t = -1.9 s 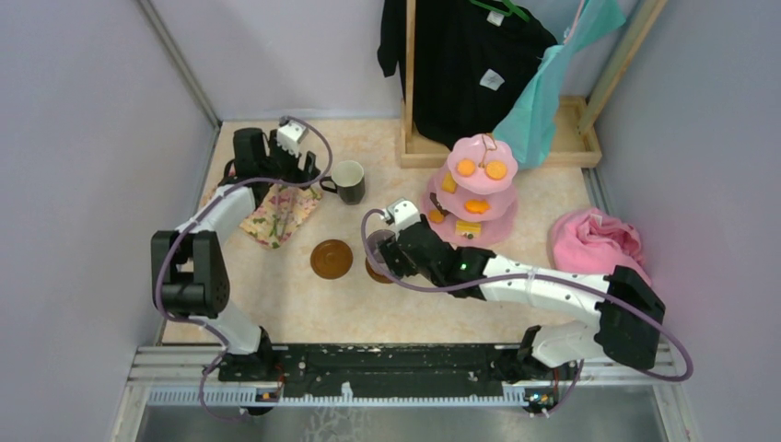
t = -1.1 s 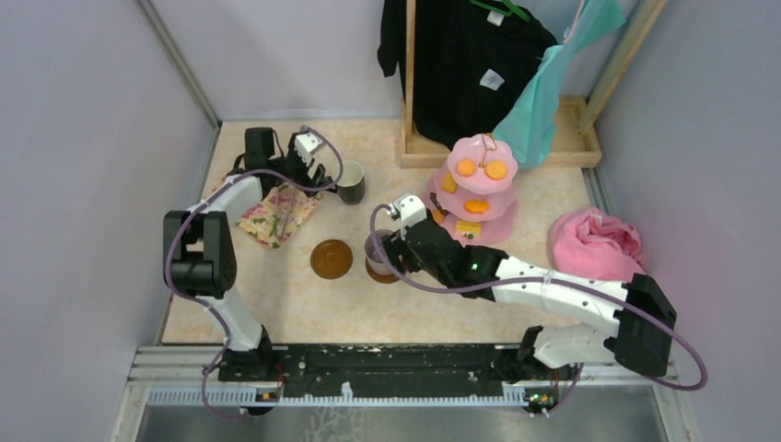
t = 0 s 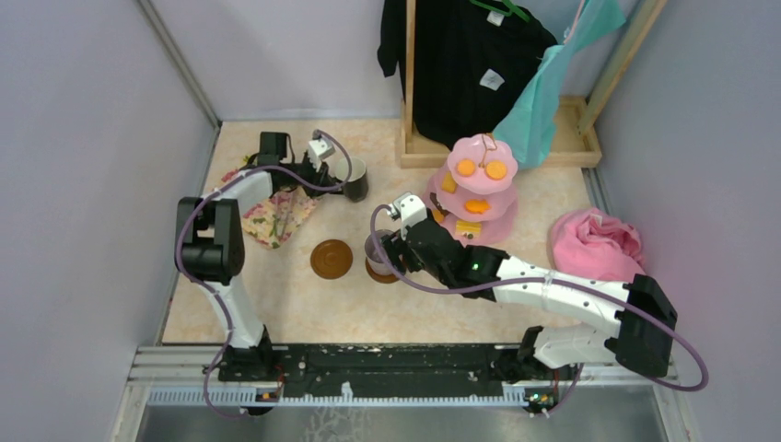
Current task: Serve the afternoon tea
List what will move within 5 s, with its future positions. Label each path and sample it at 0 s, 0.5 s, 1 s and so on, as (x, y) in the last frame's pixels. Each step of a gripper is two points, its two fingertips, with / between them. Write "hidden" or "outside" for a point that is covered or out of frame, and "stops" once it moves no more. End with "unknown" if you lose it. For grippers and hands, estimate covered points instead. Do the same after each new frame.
dark mug with cream interior: (351, 179) (354, 178) (353, 182) (345, 195) (334, 204) (330, 211) (330, 217) (326, 233) (325, 238) (324, 243) (325, 244)
robot's left gripper: (337, 184)/(339, 187) (342, 184)/(345, 186) (339, 193)/(343, 194) (333, 210)/(337, 211) (330, 217)/(334, 218) (321, 221)/(325, 221) (324, 234)/(329, 234) (320, 250)/(325, 250) (318, 259)/(323, 259) stops

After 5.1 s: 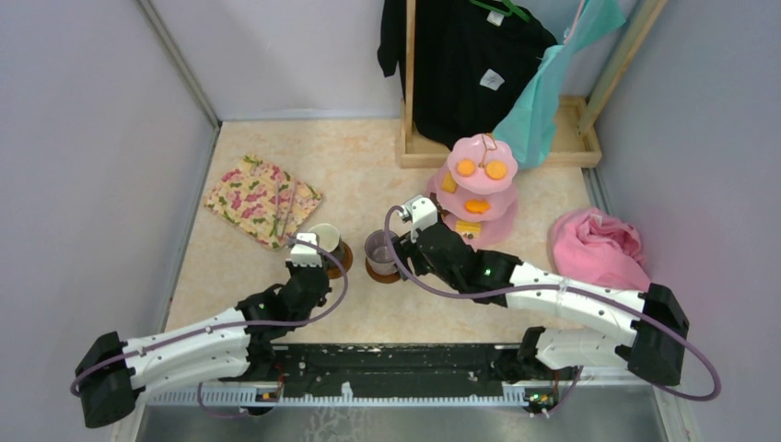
robot's left gripper: (320, 261)/(325, 261) (321, 261)/(326, 261) (319, 263)/(327, 262) (317, 261)/(331, 260) (309, 261)/(336, 258) (293, 212)/(330, 205) (260, 173)/(296, 159) (269, 171)/(302, 157) (269, 170)/(301, 155) (271, 166)/(303, 153) (275, 165)/(307, 152)
robot's right gripper: (395, 255)/(420, 239) (395, 255)/(420, 239) (395, 255)/(420, 239) (395, 255)/(420, 239) (395, 255)/(419, 239) (390, 247)/(415, 231) (387, 252)/(410, 237) (391, 268)/(409, 257) (393, 268)/(398, 266) (390, 265)/(394, 263) (382, 267)/(386, 266)

